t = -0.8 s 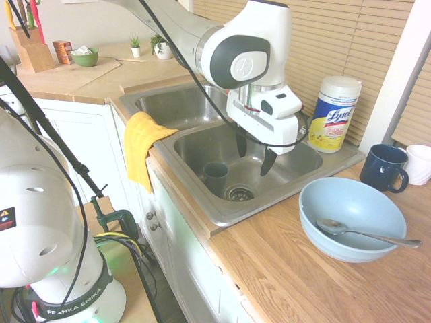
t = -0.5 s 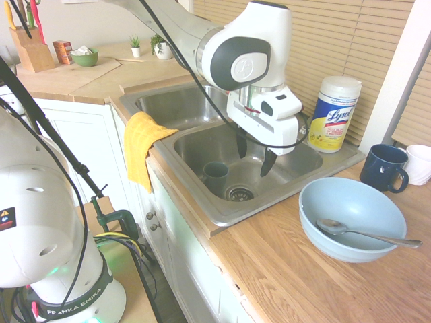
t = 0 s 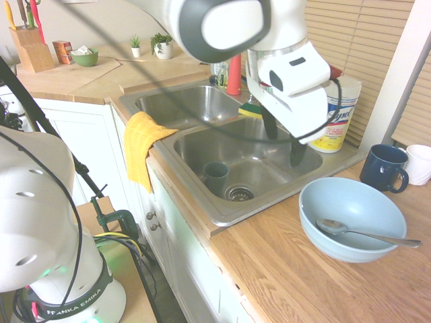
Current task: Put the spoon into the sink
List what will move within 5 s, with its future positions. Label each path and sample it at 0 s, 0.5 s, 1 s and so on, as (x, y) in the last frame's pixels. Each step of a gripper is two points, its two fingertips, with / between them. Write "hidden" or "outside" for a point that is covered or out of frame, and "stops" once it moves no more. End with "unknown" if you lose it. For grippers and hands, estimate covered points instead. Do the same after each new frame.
metal spoon: (367, 234) (367, 234) (367, 234) (367, 234) (368, 234) (371, 232) (370, 223) (338, 162) (307, 102) (283, 91) (268, 137)
gripper: (294, 158)/(274, 135) (312, 190)/(300, 158) (336, 228)/(329, 194) (352, 233)/(346, 204) (359, 231)/(356, 216) (368, 231)/(368, 230) (374, 223)/(374, 223) (388, 188)/(388, 188) (343, 80)/(343, 80) (264, 82)/(264, 82) (254, 151)/(254, 151)

